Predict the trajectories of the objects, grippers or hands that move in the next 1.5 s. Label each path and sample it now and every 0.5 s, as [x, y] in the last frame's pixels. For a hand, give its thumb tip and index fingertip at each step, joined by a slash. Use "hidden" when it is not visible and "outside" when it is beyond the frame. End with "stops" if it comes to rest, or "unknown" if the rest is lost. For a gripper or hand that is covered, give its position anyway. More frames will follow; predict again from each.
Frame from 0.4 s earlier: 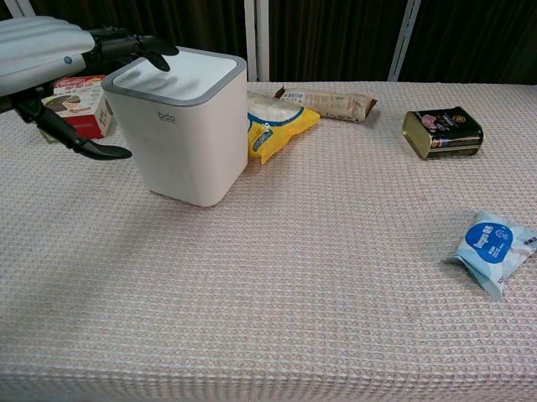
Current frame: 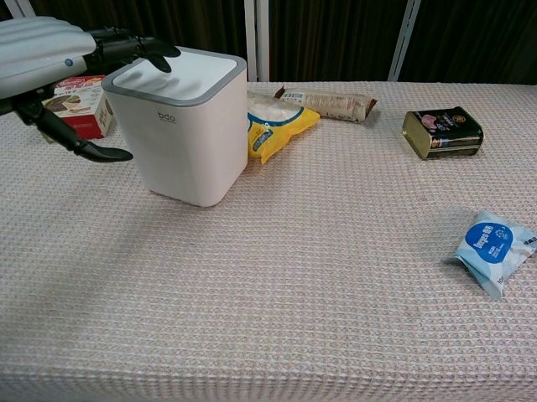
white trash bin lid: [175, 75] [175, 75] [178, 77] [193, 47]
five-fingered robot hand: [133, 157]/[170, 71] [134, 157]/[170, 73] [138, 159]/[168, 87] outside

